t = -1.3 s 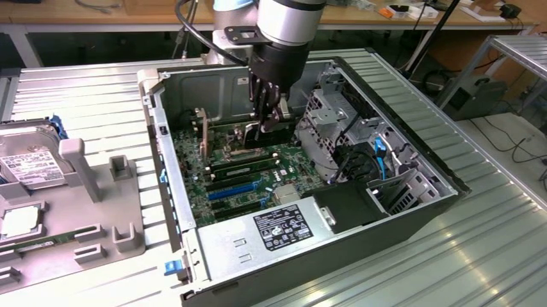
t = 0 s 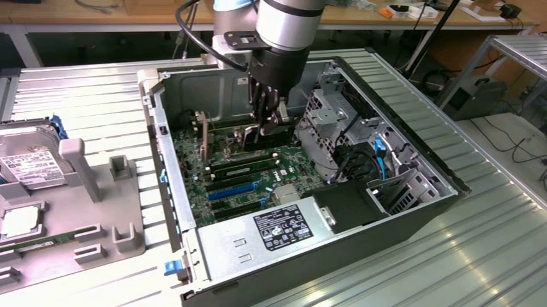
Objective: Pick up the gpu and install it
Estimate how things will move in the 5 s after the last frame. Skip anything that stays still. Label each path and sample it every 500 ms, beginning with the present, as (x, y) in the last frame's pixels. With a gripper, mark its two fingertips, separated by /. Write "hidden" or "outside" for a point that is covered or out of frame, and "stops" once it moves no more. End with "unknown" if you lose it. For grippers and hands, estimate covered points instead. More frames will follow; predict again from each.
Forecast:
graphics card: (249, 139) (248, 140) (248, 140) (248, 141) (248, 142) (248, 142) (248, 144) (250, 150) (250, 153) (247, 157) (244, 161)
gripper: (308, 128)/(312, 134) (308, 128)/(311, 135) (308, 129)/(311, 136) (308, 130)/(311, 137) (308, 130)/(311, 137) (308, 130)/(311, 137) (307, 131)/(310, 138) (309, 136)/(312, 142) (309, 140)/(312, 147) (307, 144)/(310, 151) (303, 148)/(306, 155)

